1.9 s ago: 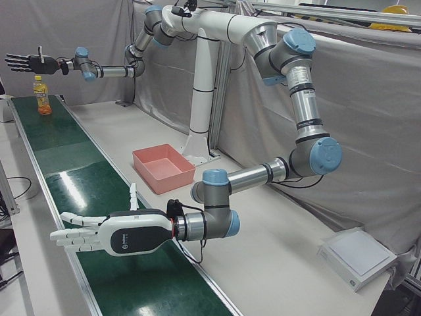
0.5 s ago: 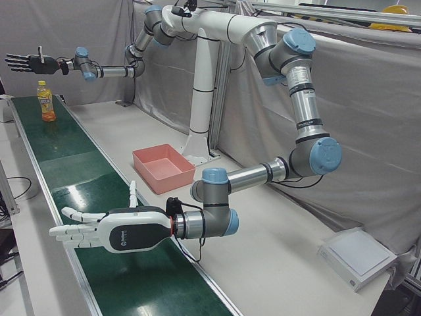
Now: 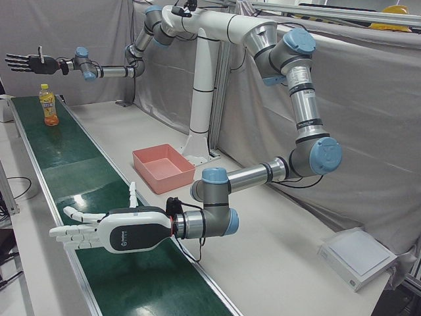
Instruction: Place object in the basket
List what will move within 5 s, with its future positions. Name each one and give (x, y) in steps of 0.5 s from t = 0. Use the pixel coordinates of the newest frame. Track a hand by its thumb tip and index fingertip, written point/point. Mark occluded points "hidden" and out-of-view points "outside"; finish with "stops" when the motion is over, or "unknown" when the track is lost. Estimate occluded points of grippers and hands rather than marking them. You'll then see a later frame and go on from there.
orange drink bottle with yellow cap: (49, 106) (51, 109) (52, 111) (55, 114) (57, 118) (59, 121) (61, 123) (63, 127) (65, 130) (68, 134) (71, 139)
right robot hand: (133, 183)/(65, 209) (131, 184)/(64, 210) (129, 185)/(63, 211) (126, 184)/(60, 209) (123, 181)/(56, 205) (119, 178)/(52, 199) (116, 174)/(48, 193) (112, 171)/(45, 188) (108, 167)/(41, 184) (105, 164)/(38, 180) (102, 161)/(37, 176)

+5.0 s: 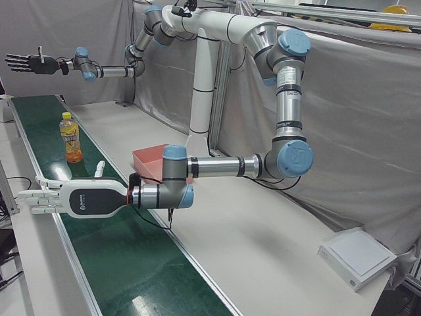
orange drink bottle with yellow cap: (71, 138) (73, 142) (76, 147) (79, 152) (82, 156) (86, 163) (90, 168) (91, 170) (92, 171) (103, 153) (113, 135)
right robot hand: (103, 162)/(37, 177) (101, 156)/(37, 169) (98, 152)/(37, 162) (97, 149)/(37, 158) (97, 148)/(36, 157) (103, 153)/(42, 164) (108, 157)/(50, 168) (109, 157)/(61, 165) (111, 156)/(72, 162) (118, 141)/(85, 144) (124, 126)/(97, 127)

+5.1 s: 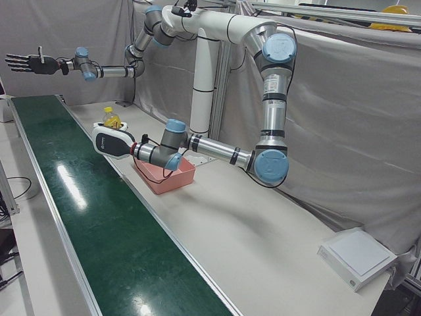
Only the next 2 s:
orange drink bottle with yellow cap: (114, 132) (128, 135) (142, 138) (156, 146) (170, 169)
right robot hand: (125, 124)/(99, 124) (141, 126)/(113, 127) (156, 129)/(127, 130) (169, 130)/(136, 130) (173, 127)/(132, 124)

